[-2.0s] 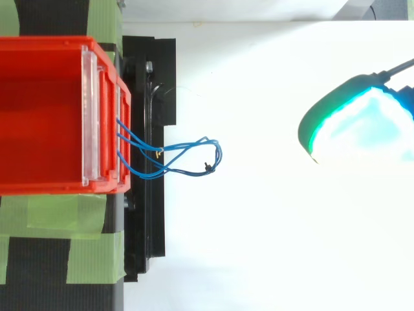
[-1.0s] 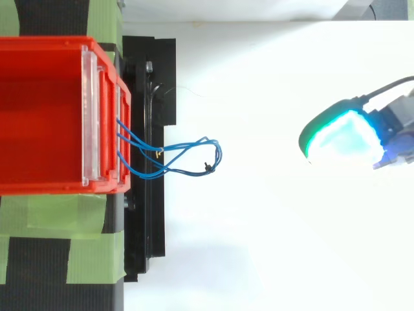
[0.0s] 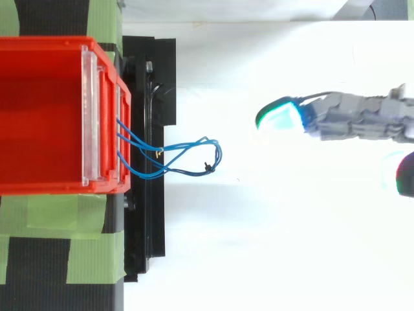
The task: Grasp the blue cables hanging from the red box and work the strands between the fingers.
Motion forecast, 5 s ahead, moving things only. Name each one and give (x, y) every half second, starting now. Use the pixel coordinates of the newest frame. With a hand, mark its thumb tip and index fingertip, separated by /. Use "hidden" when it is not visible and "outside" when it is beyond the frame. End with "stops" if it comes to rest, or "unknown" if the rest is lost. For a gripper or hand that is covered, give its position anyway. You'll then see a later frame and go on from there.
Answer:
blue cable bundle: (171, 155) (171, 155) (171, 155) (171, 155) (170, 158) (168, 166) (168, 179) (174, 183) (194, 193) (194, 182) (192, 179)
five-fingered robot hand: (389, 176)/(259, 128) (360, 184)/(226, 118) (324, 185)/(198, 111) (277, 196)/(170, 123) (243, 212)/(143, 134) (241, 217)/(142, 134) (239, 217)/(143, 138) (236, 218)/(143, 140) (237, 227)/(145, 150) (234, 241)/(151, 168) (228, 249)/(154, 180)

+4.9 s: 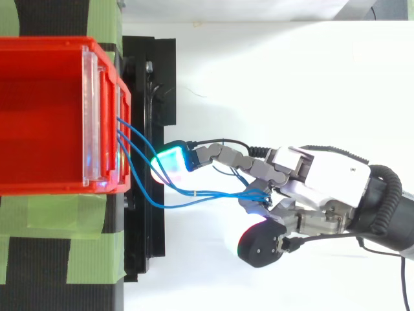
blue cable bundle: (192, 178) (191, 180) (190, 200) (186, 205) stops
five-fingered robot hand: (232, 245)/(153, 176) (212, 264)/(159, 198) (220, 298)/(156, 248) (214, 310)/(147, 259) (206, 310)/(141, 257) (206, 310)/(143, 263) (206, 310)/(144, 264) stops

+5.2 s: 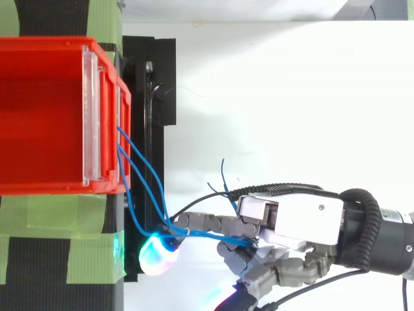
blue cable bundle: (183, 205) (190, 203) (217, 182) (222, 157) (223, 154) (224, 152) (224, 142) (224, 133) (223, 139) (220, 145) (216, 152)
five-fingered robot hand: (208, 310)/(146, 270) (218, 310)/(164, 276) (255, 278)/(208, 244) (254, 179)/(220, 182) (250, 174)/(231, 191) (248, 176)/(241, 195) (249, 163)/(242, 181) (244, 147)/(235, 161) (225, 160)/(221, 162) (214, 172)/(212, 167) (207, 184)/(206, 176)

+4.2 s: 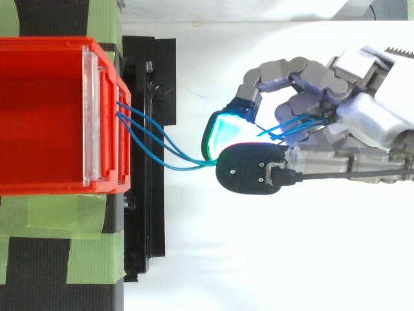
blue cable bundle: (222, 141) (218, 148) (214, 155) (210, 161) (213, 158) (216, 154) (219, 152) (221, 152) (223, 139) (226, 127) (226, 129)
five-fingered robot hand: (217, 165)/(216, 162) (211, 177)/(210, 171) (205, 189)/(204, 179) (199, 201)/(197, 188) (199, 201)/(200, 183) (199, 200)/(202, 179) (197, 200)/(205, 176) (199, 205)/(206, 176) (204, 183)/(215, 155) (206, 152)/(226, 136) (197, 145)/(209, 135)

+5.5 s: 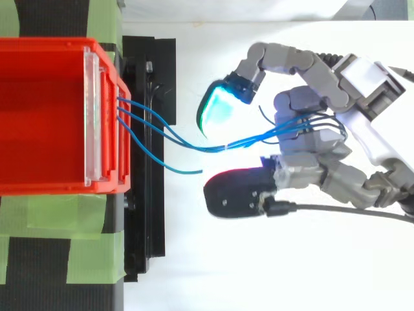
blue cable bundle: (228, 137) (228, 137) (227, 140) (226, 151) (220, 165) (203, 194) (198, 186) (200, 177) (201, 168) (202, 163) (205, 165)
five-fingered robot hand: (204, 187)/(212, 135) (199, 175)/(212, 140) (195, 170)/(212, 147) (196, 188)/(214, 162) (192, 209)/(209, 181) (179, 245)/(196, 219) (174, 227)/(180, 206) (168, 215)/(181, 196) (164, 203)/(180, 184) (168, 193)/(180, 180) (178, 197)/(192, 189)

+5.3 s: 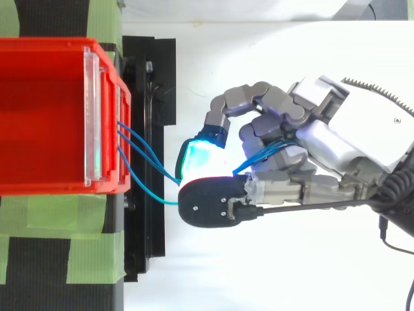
blue cable bundle: (205, 165) (205, 162) (204, 161) (202, 160) (201, 159) (201, 159) (200, 158) (200, 155) (199, 151) (199, 147) (199, 145)
five-fingered robot hand: (179, 198)/(193, 189) (177, 191)/(202, 184) (177, 188)/(199, 181) (177, 185)/(196, 178) (179, 187)/(193, 174) (182, 204)/(191, 173) (174, 204)/(198, 178) (168, 198)/(191, 174) (165, 187)/(183, 168) (167, 179)/(183, 165) (169, 174)/(183, 163)

